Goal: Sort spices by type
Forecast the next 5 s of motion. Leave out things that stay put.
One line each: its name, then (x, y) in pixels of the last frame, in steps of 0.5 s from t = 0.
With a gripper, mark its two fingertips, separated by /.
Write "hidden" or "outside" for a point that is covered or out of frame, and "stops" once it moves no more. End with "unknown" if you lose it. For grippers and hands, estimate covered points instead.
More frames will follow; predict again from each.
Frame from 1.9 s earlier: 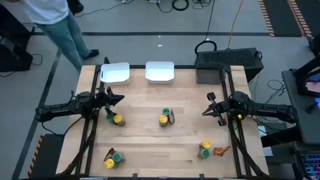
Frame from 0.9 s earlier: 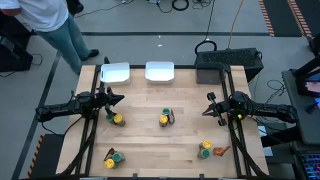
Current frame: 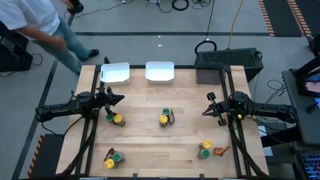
robot's left gripper: (125, 97)/(125, 97) (125, 97)/(125, 97) (125, 97)/(125, 97) (123, 93)/(123, 93) (113, 86)/(113, 86) (120, 88)/(120, 88) (132, 89)/(132, 89) (136, 90)/(136, 91) (140, 91)/(140, 91) stops
robot's right gripper: (202, 115)/(202, 115) (202, 115)/(202, 115) (206, 98)/(206, 98) (207, 82)/(207, 82) (182, 83)/(182, 83) (179, 90)/(179, 90) (178, 90)/(178, 90) (168, 97)/(167, 95) (168, 109)/(166, 104) (172, 116)/(169, 111) (172, 119)/(168, 115)

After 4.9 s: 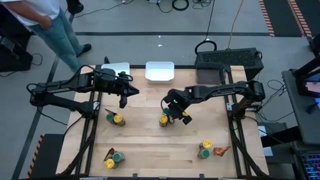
brown spice packet: (171, 116) (171, 116) (171, 116) (172, 116) (174, 117) (178, 118) (178, 118) (178, 118) (178, 118) (178, 118) (183, 104)
robot's right gripper: (172, 119)/(168, 114) (174, 118)/(171, 114) (175, 118)/(171, 114) (174, 118)/(172, 116) (175, 118)/(175, 118) (178, 115)/(178, 115) (179, 117)/(178, 114) (180, 120)/(177, 114) (180, 121)/(177, 117) (180, 121)/(179, 120) (183, 108)/(183, 107)

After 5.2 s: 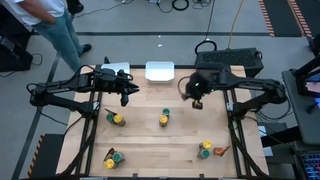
brown spice packet: (186, 95) (196, 73) (201, 65) (203, 64) (207, 65) (210, 66) (214, 68) stops
robot's right gripper: (187, 96)/(187, 95) (197, 76)/(197, 75) (203, 69)/(204, 68) (205, 68)/(206, 68) (206, 65)/(207, 65) (212, 67)/(213, 67) (213, 70)/(214, 70) (213, 71)/(214, 71) (210, 71)/(216, 70) (211, 66)/(217, 66) (212, 52)/(217, 52)

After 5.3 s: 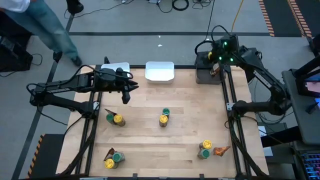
orange spice packet: (221, 151) (221, 151) (221, 151) hidden hidden hidden hidden hidden hidden hidden (202, 109)
robot's left gripper: (138, 84)/(139, 86) (141, 80)/(141, 82) (145, 84)/(146, 87) (145, 82)/(146, 85) (146, 82)/(147, 84) (147, 80)/(148, 83) stops
robot's right gripper: (198, 58)/(202, 57) (194, 106)/(192, 100) (219, 143)/(215, 137) (228, 155)/(223, 148) (228, 157)/(223, 150) (226, 158)/(222, 151) (222, 155)/(219, 148) (218, 152)/(217, 148) (220, 150)/(220, 149) (227, 144)/(227, 143) (207, 112)/(208, 111)

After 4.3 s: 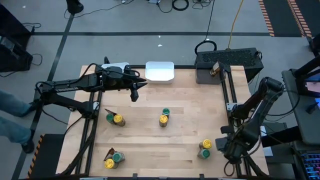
orange spice packet: hidden hidden (202, 101) (201, 69) hidden hidden (209, 69) stops
robot's right gripper: (225, 149)/(225, 148) (215, 125)/(215, 124) (203, 91)/(204, 90) (205, 70)/(206, 69) (205, 71)/(206, 71) (206, 71)/(207, 70) (208, 71)/(209, 71) (207, 71)/(209, 70) (206, 71)/(209, 70) (207, 68)/(210, 68) (209, 63)/(212, 63)

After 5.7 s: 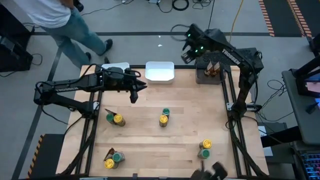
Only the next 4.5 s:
robot's left gripper: (146, 84)/(147, 87) (135, 101)/(136, 103) (124, 118)/(125, 121) (109, 119)/(110, 121) (108, 106)/(107, 109) (107, 107)/(107, 110) (109, 107)/(108, 110) (109, 107)/(108, 110) (110, 107)/(109, 112) (111, 108)/(110, 113)
robot's right gripper: (189, 58)/(192, 56) (177, 75)/(178, 72) (165, 92)/(166, 88) (151, 104)/(152, 100) (156, 112)/(157, 108) (165, 102)/(165, 98) (164, 94)/(164, 90) stops

